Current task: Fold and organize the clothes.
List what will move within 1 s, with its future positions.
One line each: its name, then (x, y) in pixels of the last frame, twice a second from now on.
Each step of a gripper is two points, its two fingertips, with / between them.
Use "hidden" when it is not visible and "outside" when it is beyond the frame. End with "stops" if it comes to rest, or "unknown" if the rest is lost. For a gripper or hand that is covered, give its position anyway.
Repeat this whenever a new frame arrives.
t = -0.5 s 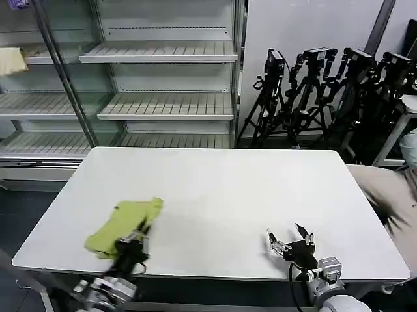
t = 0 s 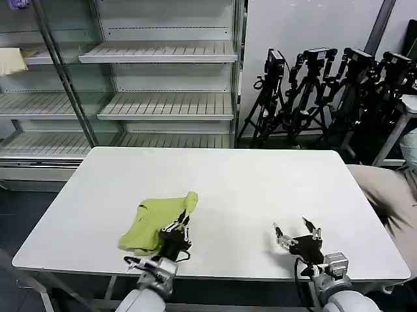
green folded shirt: (157, 224) (180, 225) (190, 226)
robot's left gripper: (184, 213)/(185, 214) (198, 203)/(222, 210) (216, 188)/(241, 192)
robot's right gripper: (275, 222)/(298, 217) (286, 199)/(312, 194) (294, 187)/(321, 182)

